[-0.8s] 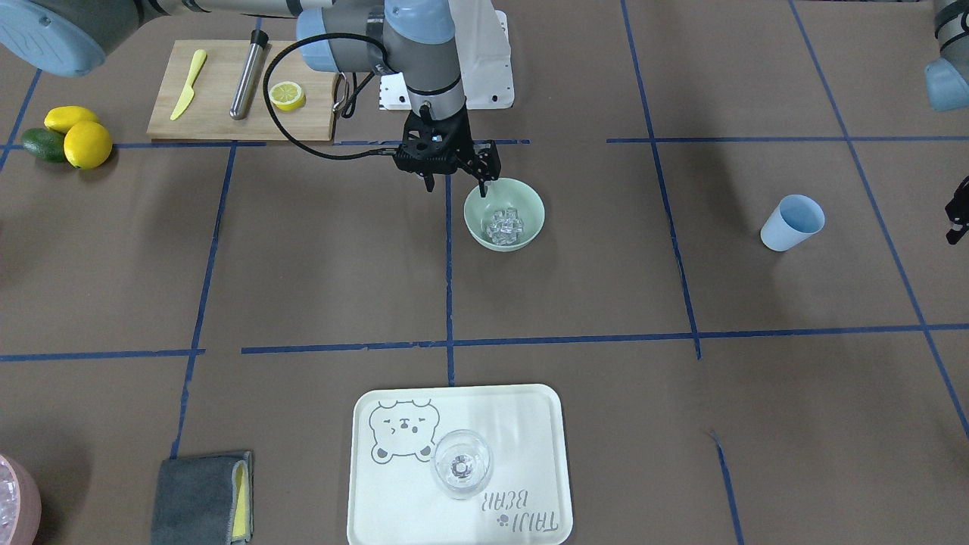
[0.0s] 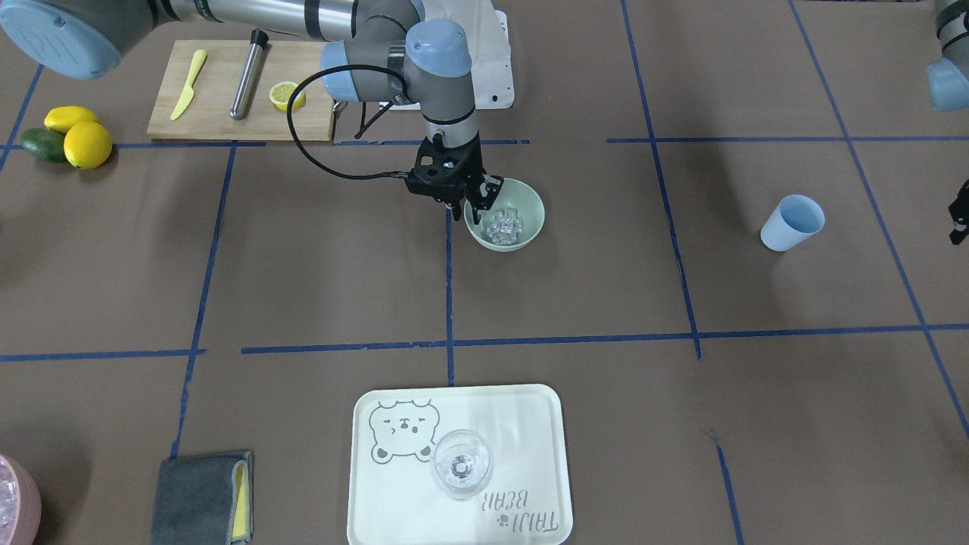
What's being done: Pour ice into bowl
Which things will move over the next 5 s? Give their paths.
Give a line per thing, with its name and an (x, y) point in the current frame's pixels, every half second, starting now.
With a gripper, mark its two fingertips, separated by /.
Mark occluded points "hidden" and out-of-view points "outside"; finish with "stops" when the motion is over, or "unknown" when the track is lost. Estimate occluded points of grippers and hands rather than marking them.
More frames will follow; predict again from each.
green bowl with ice: (504, 215) (507, 210) (405, 213) (290, 218) (182, 223) (154, 229) (125, 235) stops
robot's left gripper: outside/(957, 241) outside/(957, 239) outside/(954, 233) outside/(945, 224) stops
robot's right gripper: (481, 221)/(454, 216) (473, 213)/(470, 212) (417, 204)/(415, 204) (293, 219)/(290, 219) (156, 229)/(153, 229) (103, 239)/(101, 239) (100, 241)/(97, 241) (101, 243)/(98, 243) (105, 243)/(94, 243) (113, 237)/(74, 238) (63, 229)/(21, 233)

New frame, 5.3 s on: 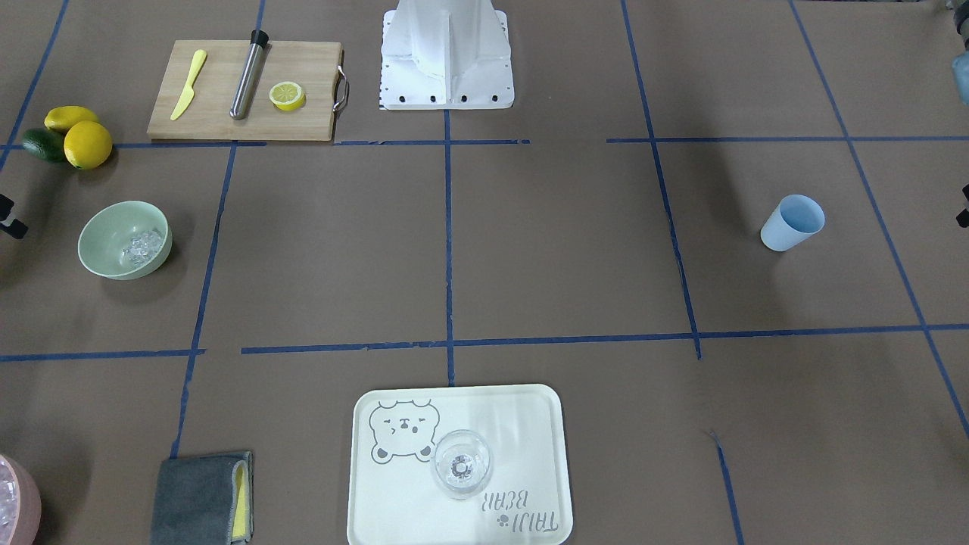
robot's left gripper: outside/(962, 223) outside outside outside outside outside outside outside stops
robot's right gripper: (25, 234)/outside outside outside outside outside outside outside outside outside outside outside

